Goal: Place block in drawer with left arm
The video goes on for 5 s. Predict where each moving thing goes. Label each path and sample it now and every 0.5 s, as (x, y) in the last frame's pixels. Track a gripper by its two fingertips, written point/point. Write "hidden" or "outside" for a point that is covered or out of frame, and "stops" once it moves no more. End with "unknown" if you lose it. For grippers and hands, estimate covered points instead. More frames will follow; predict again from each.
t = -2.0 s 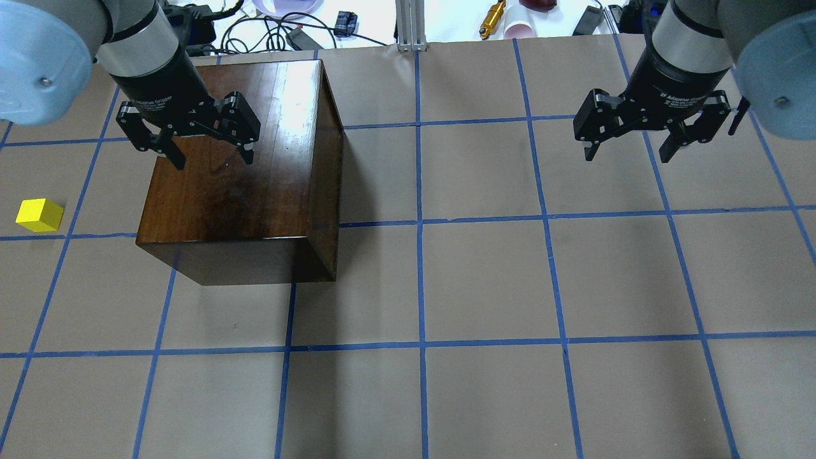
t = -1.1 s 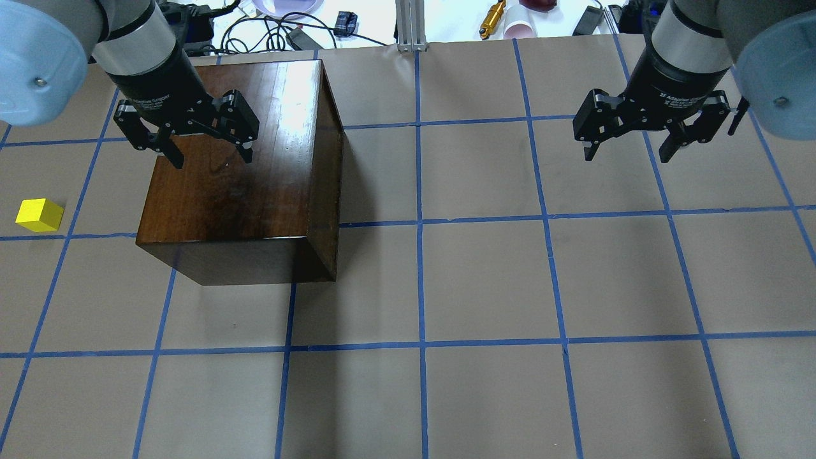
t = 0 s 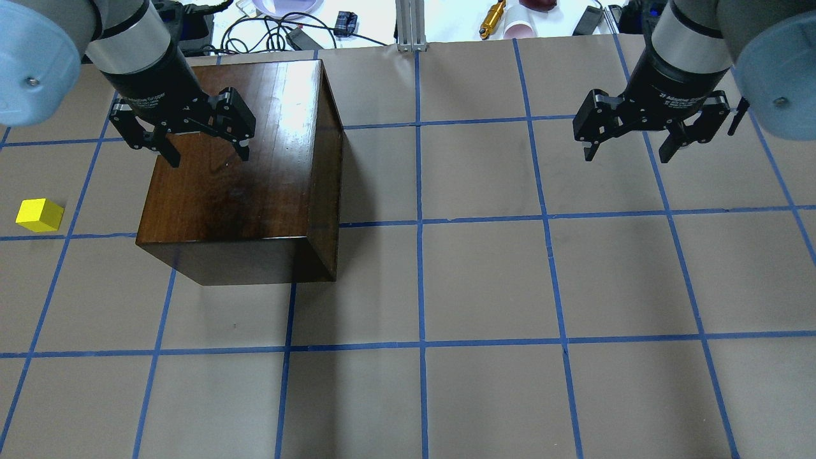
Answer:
robot's left gripper: (181, 163)/(245, 157) (172, 152)/(236, 145) (131, 132)/(195, 123) (66, 122)/(128, 112) (12, 132)/(65, 125) (33, 139)/(75, 134) (74, 157)/(109, 152) (114, 169)/(143, 163) (131, 173)/(158, 167) (142, 174)/(168, 168) (148, 171)/(174, 166)

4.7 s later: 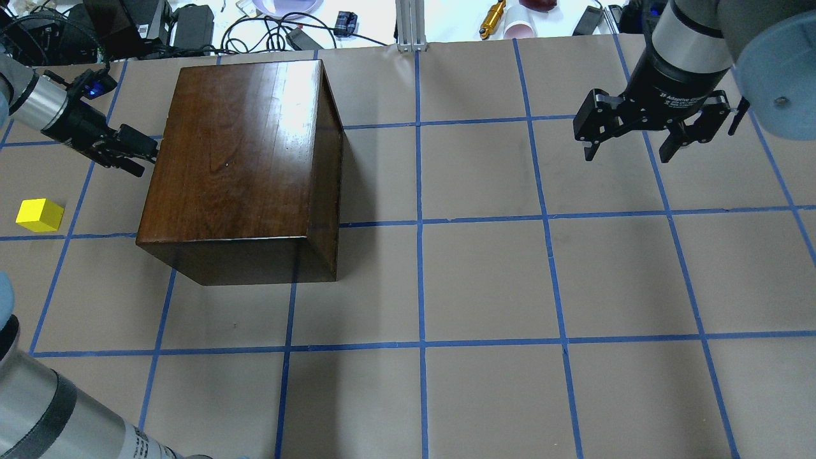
wooden drawer: hidden hidden hidden (203, 171) (196, 171) (190, 172) (183, 172) (178, 172) (173, 172) (169, 172) (165, 172)
robot's left gripper: (145, 174)/(171, 168) (147, 169)/(173, 165) (141, 169)/(168, 166) (128, 168)/(158, 168) (121, 164)/(151, 165) (117, 163)/(147, 165) (106, 162)/(136, 164) (102, 162)/(131, 165) (99, 157)/(128, 160) (93, 151)/(122, 155) (88, 148)/(117, 154)

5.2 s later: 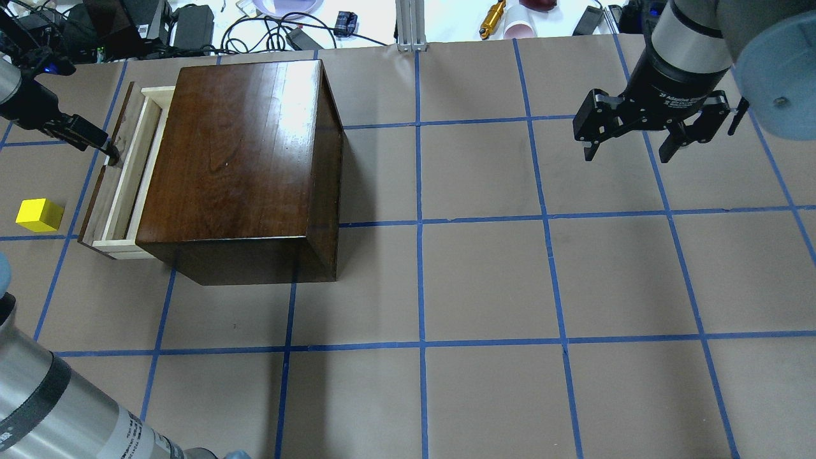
yellow block: (39, 215) (39, 215) (39, 215) (39, 215) (39, 215) (39, 215) (37, 214) (34, 213) (31, 210) (13, 149) (59, 95)
wooden drawer: (163, 172) (152, 172) stops
robot's left gripper: (85, 147)/(114, 154) (78, 147)/(106, 155) (71, 142)/(99, 152) (24, 142)/(58, 150) outside/(31, 163) (4, 188)/(45, 186) (11, 205)/(51, 203) (22, 209)/(55, 208) (14, 195)/(38, 195) outside/(8, 122) (46, 86)/(75, 85)

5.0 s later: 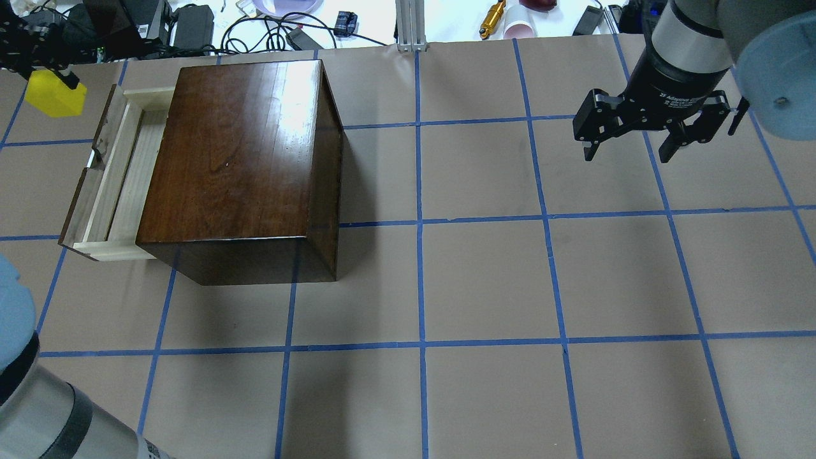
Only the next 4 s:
yellow block: (56, 93) (94, 113) (125, 144) (137, 158) stops
robot's left gripper: (39, 85)/(69, 85) (102, 118)/(129, 117) (122, 143)/(147, 141) (121, 153)/(151, 152) (101, 133)/(147, 132) (120, 108)/(174, 105) (177, 117)/(235, 114) (206, 154)/(265, 153) (193, 159)/(254, 158)

